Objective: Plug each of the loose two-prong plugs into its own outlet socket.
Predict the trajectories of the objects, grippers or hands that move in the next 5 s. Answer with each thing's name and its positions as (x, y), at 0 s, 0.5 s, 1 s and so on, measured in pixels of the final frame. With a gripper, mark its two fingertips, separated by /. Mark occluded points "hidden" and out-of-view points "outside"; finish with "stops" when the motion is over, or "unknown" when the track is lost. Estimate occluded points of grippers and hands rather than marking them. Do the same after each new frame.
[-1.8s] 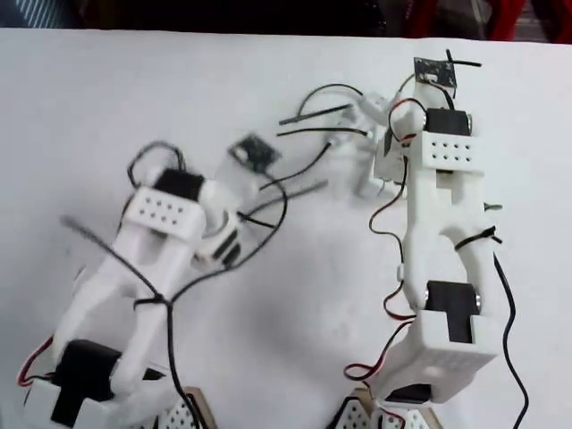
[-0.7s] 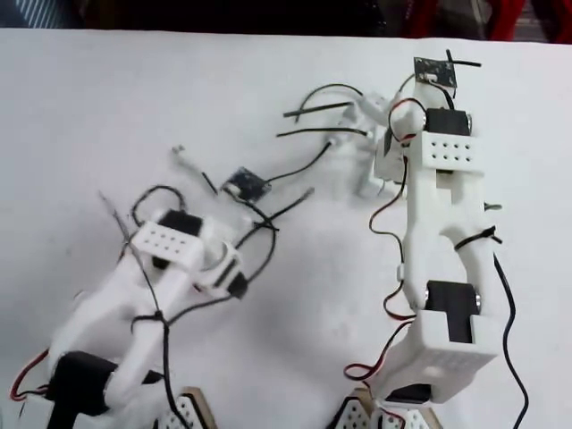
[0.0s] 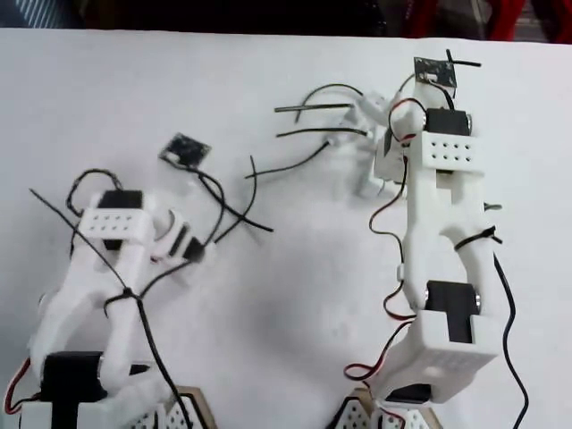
white outlet socket with black cord: (190, 262) (185, 257) (185, 257) (215, 261) (240, 265) (244, 268) (248, 275) stops
left gripper: (172, 240)/(197, 256) (158, 232)/(180, 246) (172, 241)/(196, 260) (200, 249)/(221, 268) (225, 256)/(242, 275) (232, 261)/(249, 282) (236, 265)/(260, 292) (205, 244)/(230, 260) (151, 237)/(173, 242) (125, 259)/(144, 261) (125, 259)/(144, 261)
right gripper: (386, 165)/(399, 167) (384, 167)/(398, 169) (384, 167)/(398, 169) (384, 167)/(398, 169) (384, 167)/(398, 169) (384, 167)/(398, 169) (384, 167)/(398, 169) (378, 167)/(391, 169) (328, 182)/(342, 181) (227, 217)/(241, 212) (214, 227)/(228, 221)

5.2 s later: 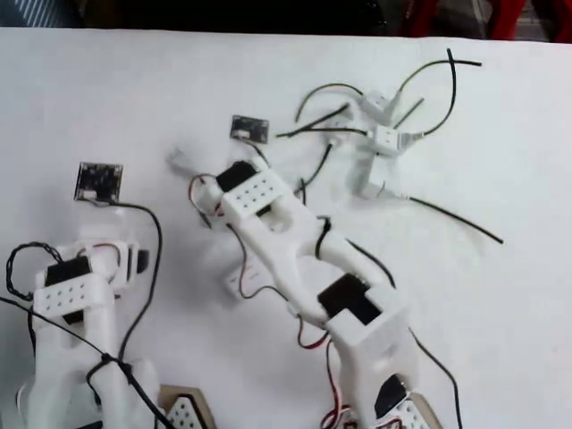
white two-prong plug with black cord: (186, 164) (186, 164) (188, 164) (186, 164) (183, 170) (181, 174) (181, 174) (181, 174) (181, 174) (181, 174) (193, 177)
right gripper: (214, 227)/(228, 221) (231, 210)/(246, 204) (246, 198)/(261, 195) (252, 197)/(266, 195) (253, 186)/(267, 185) (246, 181)/(262, 180) (216, 196)/(233, 192) (199, 204)/(216, 195) (189, 200)/(205, 190) (193, 195)/(206, 186) (211, 187)/(224, 178)

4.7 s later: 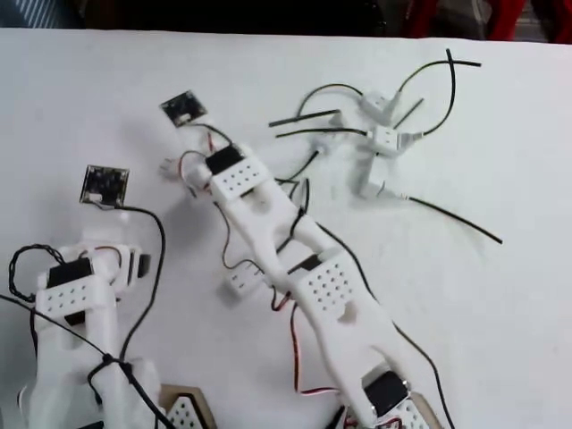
white two-prong plug with black cord: (181, 174) (200, 179) (219, 184) (226, 186) (226, 188) (228, 188) (247, 185) (306, 198) (402, 240) (363, 241) hidden
right gripper: (196, 195)/(207, 185) (221, 181)/(235, 173) (247, 168)/(262, 160) (295, 163)/(311, 156) (267, 197)/(283, 188) (259, 214)/(274, 205) (275, 209)/(286, 203) (319, 198)/(330, 194) (413, 219)/(424, 215) (359, 225)/(371, 222) (334, 198)/(352, 193)

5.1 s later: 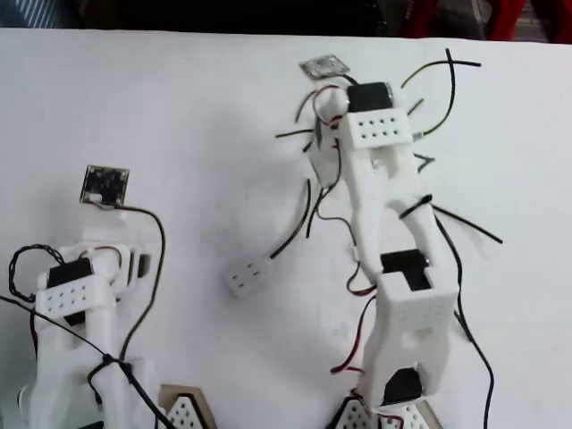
white two-prong plug with black cord: hidden (375, 255) (374, 273) (369, 304) (369, 304) hidden hidden hidden hidden hidden hidden
right gripper: (329, 192)/(348, 187) (357, 232)/(380, 228) (360, 256)/(385, 251) (382, 286)/(402, 280) (382, 309)/(400, 303) (359, 314)/(375, 307) (360, 315)/(375, 309) (336, 247)/(350, 242) (311, 179)/(325, 175) (271, 128)/(286, 125) (286, 154)/(300, 152)

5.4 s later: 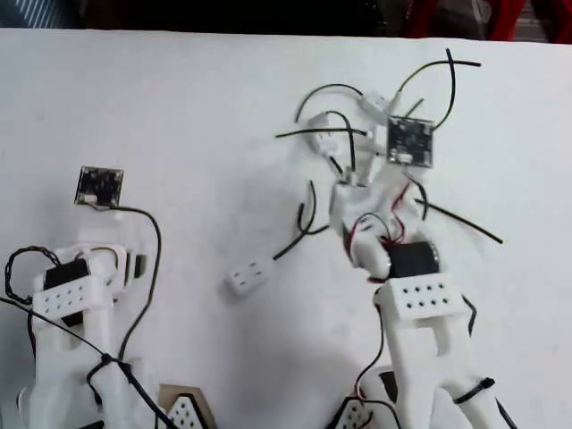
white two-prong plug with black cord: hidden hidden (387, 263) (387, 263) (387, 263) (383, 269) (357, 249) (346, 243) (346, 249) (347, 257) (351, 263)
right gripper: (345, 183)/(360, 182) (363, 211)/(378, 210) (381, 238)/(396, 238) (379, 270)/(397, 267) (385, 273)/(402, 268) (381, 277)/(396, 269) (352, 256)/(367, 249) (341, 250)/(356, 243) (342, 258)/(357, 250) (345, 269)/(360, 259) (348, 277)/(363, 266)

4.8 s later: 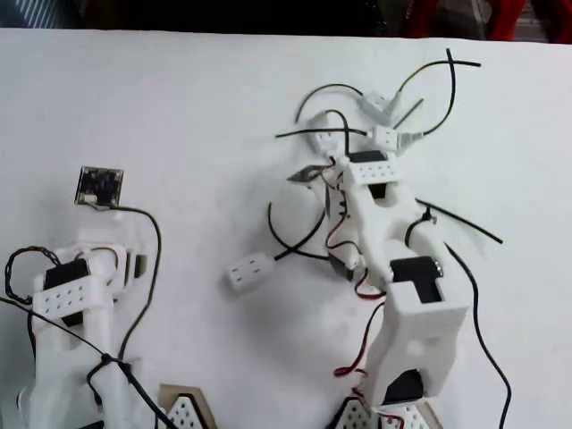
white two-prong plug with black cord: (349, 262) (354, 265) (355, 275) (356, 259) (320, 242) (285, 224) (255, 222) (248, 231) (271, 224) (307, 206) (343, 187)
left gripper: (123, 264)/(141, 266) (123, 264)/(141, 266) (123, 264)/(141, 266) (123, 264)/(141, 266) (127, 248)/(145, 250) (131, 232)/(149, 234) (159, 202)/(178, 204) (202, 203)/(223, 208) (222, 223)/(243, 232) (227, 237)/(247, 249) (232, 251)/(251, 266)
right gripper: (347, 276)/(362, 265) (350, 278)/(365, 267) (353, 286)/(366, 274) (353, 273)/(366, 262) (315, 254)/(329, 243) (276, 235)/(293, 225) (246, 228)/(265, 219) (240, 234)/(258, 225) (262, 225)/(281, 219) (298, 204)/(316, 203) (333, 183)/(351, 186)

